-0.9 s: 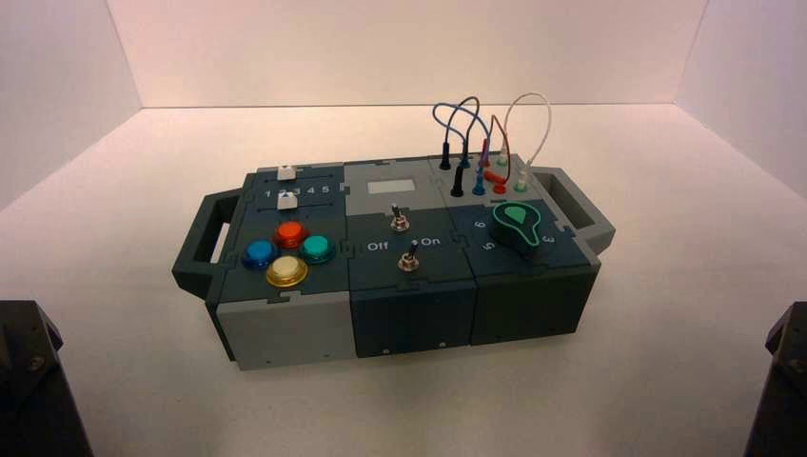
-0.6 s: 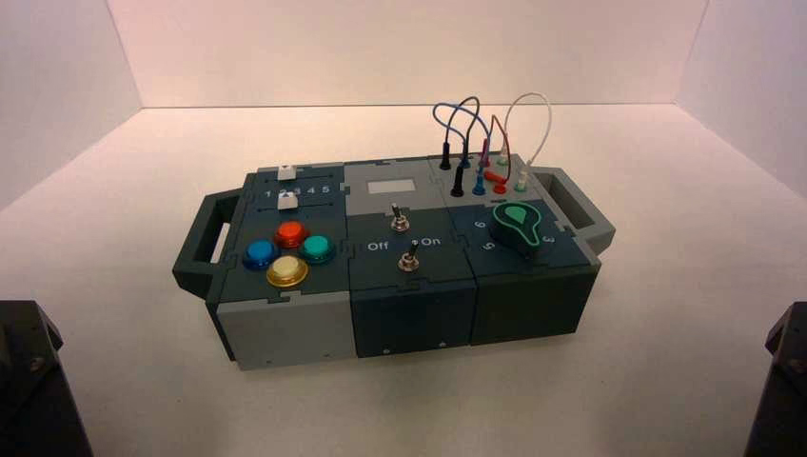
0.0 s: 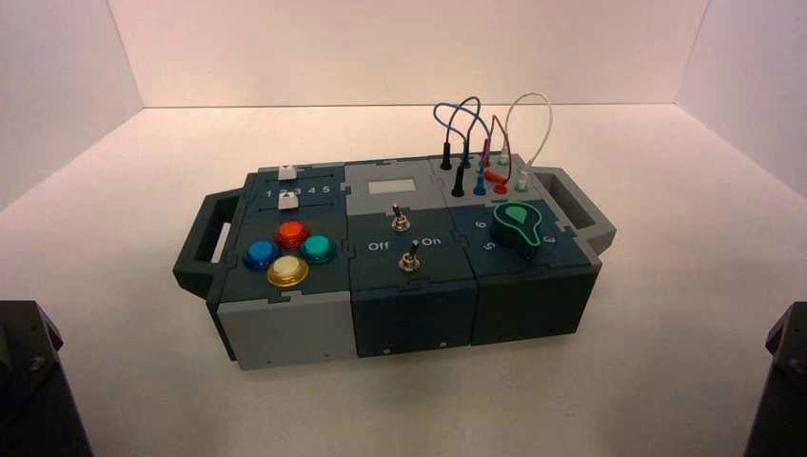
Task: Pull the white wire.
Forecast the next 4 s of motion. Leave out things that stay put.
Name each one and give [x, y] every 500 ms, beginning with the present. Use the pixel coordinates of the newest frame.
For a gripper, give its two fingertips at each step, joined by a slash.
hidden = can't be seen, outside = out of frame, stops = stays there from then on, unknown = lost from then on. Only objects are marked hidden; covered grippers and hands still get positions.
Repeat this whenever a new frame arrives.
robot's left gripper: outside outside [314, 55]/[314, 55] [380, 83]/[381, 83] stops
robot's right gripper: outside outside [591, 72]/[666, 97] [534, 109]/[607, 131] [508, 139]/[578, 156] [503, 153]/[566, 166] [515, 163]/[537, 168] [528, 135]/[535, 137] [555, 147]/[562, 148]

